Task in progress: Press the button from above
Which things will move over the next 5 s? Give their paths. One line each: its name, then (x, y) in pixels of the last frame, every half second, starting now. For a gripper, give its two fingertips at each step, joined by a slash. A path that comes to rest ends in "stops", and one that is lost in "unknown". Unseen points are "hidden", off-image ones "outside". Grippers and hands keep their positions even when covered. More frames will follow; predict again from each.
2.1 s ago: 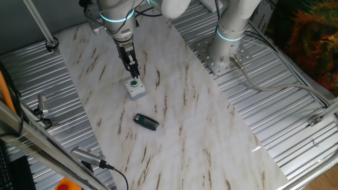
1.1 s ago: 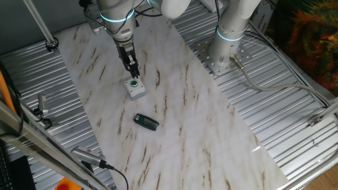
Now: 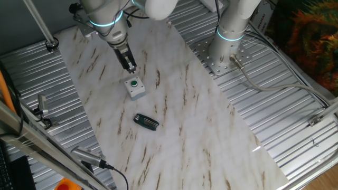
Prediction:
gripper: (133, 74)/(128, 67) (131, 71)/(131, 71) (130, 73)/(130, 73) (128, 80)/(128, 80) (129, 82)/(129, 82) (130, 83)/(130, 83) (132, 84)/(132, 84) (133, 84)/(133, 84) stops

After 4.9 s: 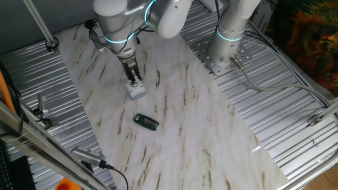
gripper: (135, 83)/(135, 83) (134, 81)/(134, 81) (134, 82)/(134, 82) (135, 83)/(135, 83) (135, 84)/(135, 84) (135, 84)/(135, 84) (135, 84)/(135, 84) (135, 83)/(135, 83) (133, 77)/(133, 77) (131, 71)/(131, 71) (131, 65)/(131, 65)

